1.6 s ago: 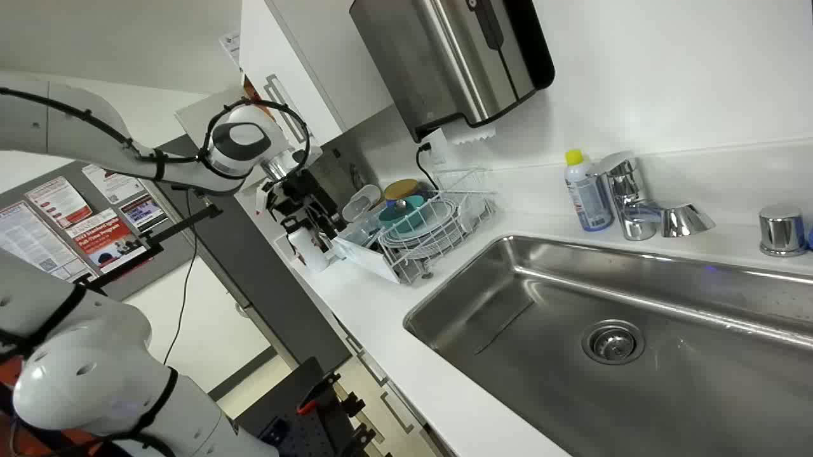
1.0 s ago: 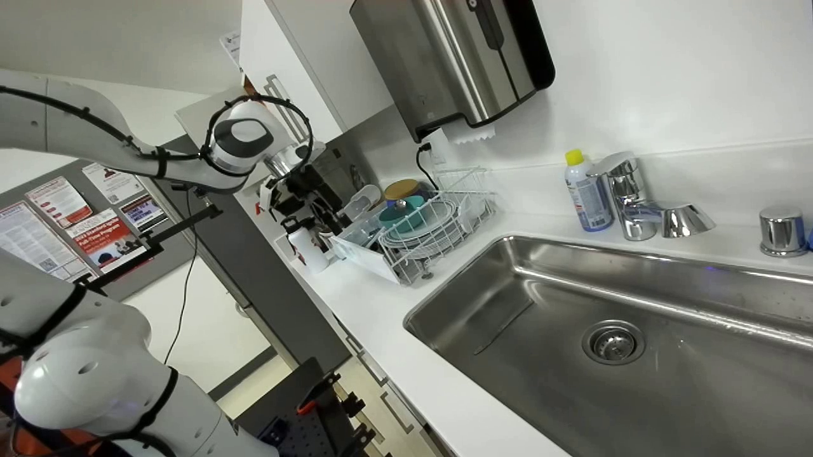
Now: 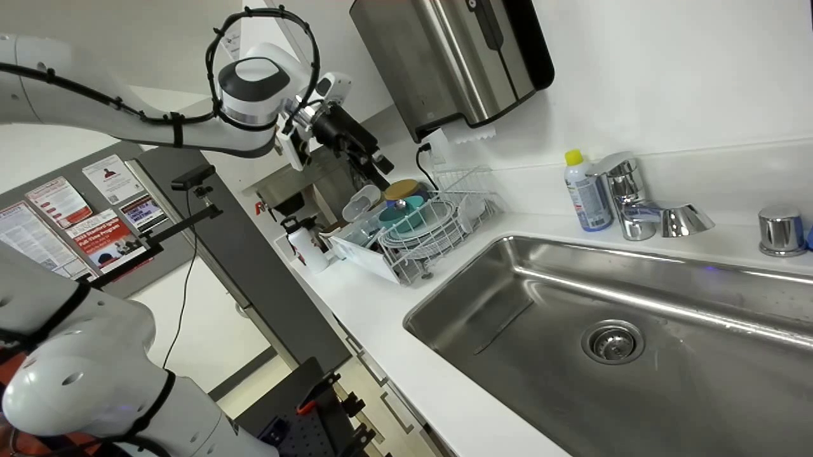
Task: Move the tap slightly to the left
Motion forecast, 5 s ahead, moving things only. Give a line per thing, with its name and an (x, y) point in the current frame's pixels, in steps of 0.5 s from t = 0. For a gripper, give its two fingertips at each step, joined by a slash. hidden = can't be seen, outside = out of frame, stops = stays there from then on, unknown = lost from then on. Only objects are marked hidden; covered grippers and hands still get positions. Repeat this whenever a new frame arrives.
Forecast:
gripper: (391, 170)/(387, 187) (422, 147)/(412, 174) (486, 143)/(457, 178) (505, 151)/(472, 184) (539, 133)/(498, 171) (583, 137)/(529, 171) (622, 172)/(564, 198) (648, 178)/(587, 204) (654, 180)/(594, 206) (670, 176)/(609, 205) (686, 190)/(624, 217)

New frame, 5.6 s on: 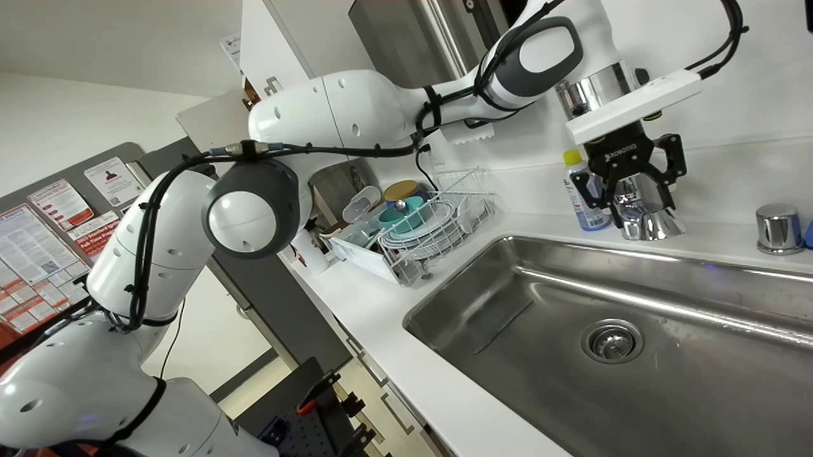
chrome tap spout: (654, 221) (638, 224) (628, 226) (619, 227) (610, 228) (606, 228) (601, 228) (595, 228) (590, 227) stops
gripper: (670, 207)/(622, 224) (651, 215)/(619, 224) (631, 220)/(600, 227) (626, 220)/(596, 227) (623, 221)/(592, 226) (623, 221)/(593, 226) (617, 221)/(587, 227) (603, 223)/(574, 227) (594, 222)/(566, 227) stops

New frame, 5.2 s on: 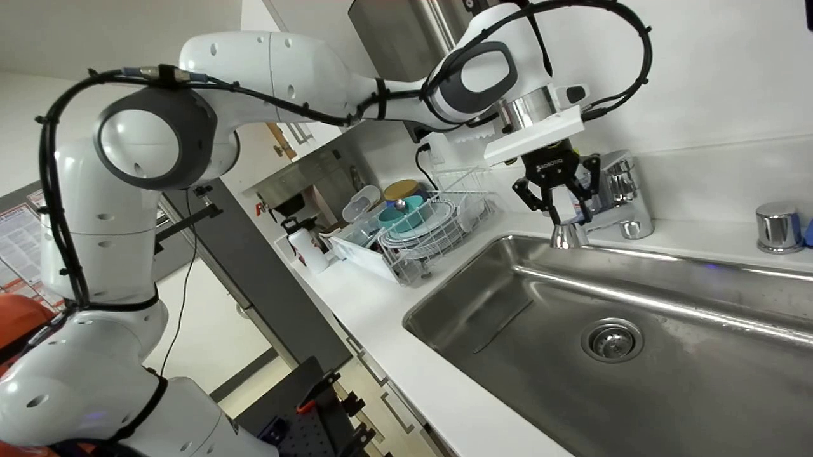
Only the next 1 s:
chrome tap spout: (586, 227) (572, 224) (565, 223)
gripper: (588, 220)/(562, 226) (565, 217)/(541, 223) (538, 213)/(516, 218)

